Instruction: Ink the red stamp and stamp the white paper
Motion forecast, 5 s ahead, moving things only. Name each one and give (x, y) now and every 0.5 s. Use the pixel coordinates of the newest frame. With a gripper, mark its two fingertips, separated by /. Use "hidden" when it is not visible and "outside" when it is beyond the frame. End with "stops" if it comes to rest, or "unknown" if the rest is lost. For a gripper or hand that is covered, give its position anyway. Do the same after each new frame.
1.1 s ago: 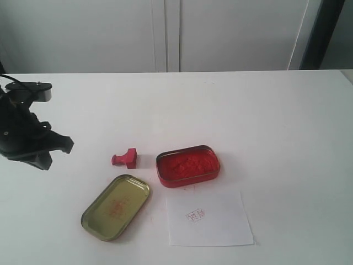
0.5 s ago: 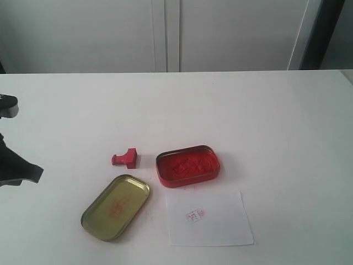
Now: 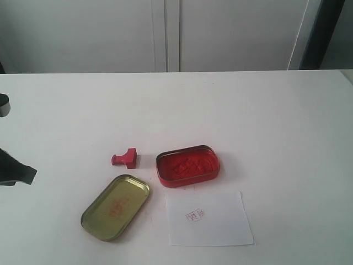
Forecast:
robot's left gripper: (11, 178)/(14, 178) (11, 178)/(14, 178) (6, 170)/(9, 171) outside outside outside outside outside outside outside outside

